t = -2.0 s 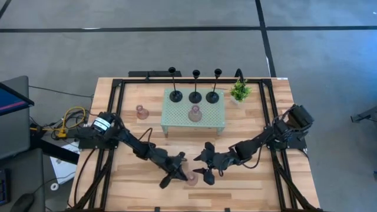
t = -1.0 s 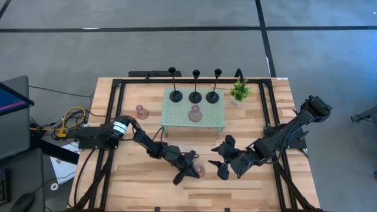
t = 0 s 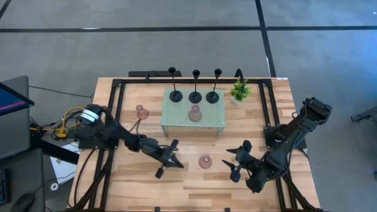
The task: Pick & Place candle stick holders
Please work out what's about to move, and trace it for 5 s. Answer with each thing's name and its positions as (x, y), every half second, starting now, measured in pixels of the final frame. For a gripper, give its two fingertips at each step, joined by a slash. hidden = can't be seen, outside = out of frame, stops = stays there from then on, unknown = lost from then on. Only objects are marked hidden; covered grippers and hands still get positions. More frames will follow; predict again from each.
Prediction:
pink glass candlestick holder: (205, 161) (205, 161) (205, 161) (205, 161) (205, 161) (205, 161) (204, 162) (203, 164) (205, 160) (209, 143) (213, 126)
robot's left gripper: (184, 168)/(184, 168) (168, 164)/(168, 164) (165, 161)/(165, 161) stops
robot's right gripper: (222, 159)/(226, 150) (219, 162)/(222, 153) (211, 166)/(213, 156) (205, 164)/(207, 154) (203, 163)/(205, 154) (202, 164)/(204, 155) (199, 167)/(201, 158) (198, 166)/(199, 158) (199, 163)/(200, 159) (201, 146)/(203, 142) (205, 126)/(207, 122)

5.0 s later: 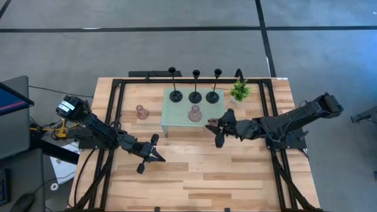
pink glass candlestick holder: (213, 126) (213, 117) stops
robot's left gripper: (165, 161)/(165, 161) (165, 161)/(165, 162) (165, 161)/(165, 162) (165, 161)/(165, 162) (165, 162)/(165, 162) (165, 162)/(165, 162) (167, 153)/(167, 153) (156, 135)/(156, 135) (141, 128)/(141, 128) (146, 133)/(146, 133) (160, 130)/(160, 131)
robot's right gripper: (205, 126)/(207, 122) (208, 112)/(210, 109) (208, 111)/(211, 108) (208, 112)/(211, 108) (206, 112)/(211, 105) (206, 105)/(212, 96) (221, 119)/(223, 114) (221, 140)/(221, 140) (221, 143)/(221, 143) (221, 140)/(221, 140) (219, 132)/(219, 132)

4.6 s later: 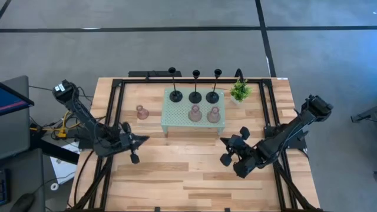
pink glass candlestick holder: (142, 112) (142, 112) (142, 112) (142, 112) (142, 112) (142, 112) (142, 112) (143, 118) (143, 122) (147, 131) (146, 141)
robot's left gripper: (149, 136)/(149, 136) (161, 125)/(161, 125) (146, 98)/(146, 98) (141, 97)/(141, 97) (152, 93)/(152, 93) (150, 88)/(150, 88) (146, 91)/(146, 91) (151, 101)/(151, 102) (152, 110)/(152, 110) (157, 119)/(157, 119) (158, 128)/(158, 128)

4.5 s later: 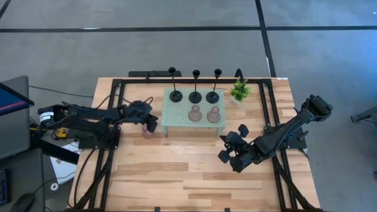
pink glass candlestick holder: (147, 131) (146, 141) (145, 151) (145, 157) (145, 157) (145, 157) (145, 157) (145, 157) (146, 153) stops
robot's left gripper: (157, 119)/(157, 119) (158, 128)/(158, 128) (156, 137)/(156, 137) (160, 143)/(160, 143) (164, 146)/(164, 146) (150, 152)/(150, 152) (144, 158)/(144, 158) (143, 158)/(143, 158) (150, 149)/(150, 149) (143, 148)/(143, 148) (143, 151)/(143, 151)

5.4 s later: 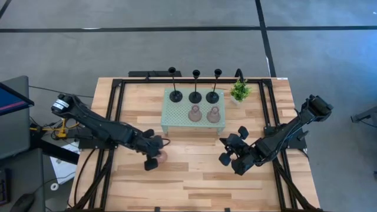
pink glass candlestick holder: (160, 156) (177, 153) (180, 153) (182, 153) stops
robot's left gripper: (159, 153)/(159, 153) (177, 151)/(177, 151) (183, 150)/(183, 150) (170, 145)/(170, 145) (156, 158)/(156, 158) (160, 156)/(160, 156) (163, 157)/(163, 158) (174, 152)/(173, 159) (181, 149)/(180, 160) (188, 148)/(188, 159) (188, 150)/(188, 157)

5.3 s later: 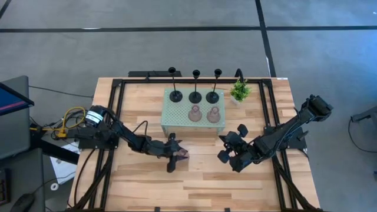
pink glass candlestick holder: (183, 154) (177, 159) (177, 137) (177, 115) stops
robot's left gripper: (188, 152)/(188, 157) (183, 159)/(182, 164) (182, 136)/(182, 142) (181, 108)/(183, 113) (178, 106)/(180, 110) (177, 106)/(179, 111) (177, 105)/(180, 110) (177, 105)/(180, 110) (177, 104)/(180, 111) (175, 99)/(179, 108) (171, 105)/(172, 114)

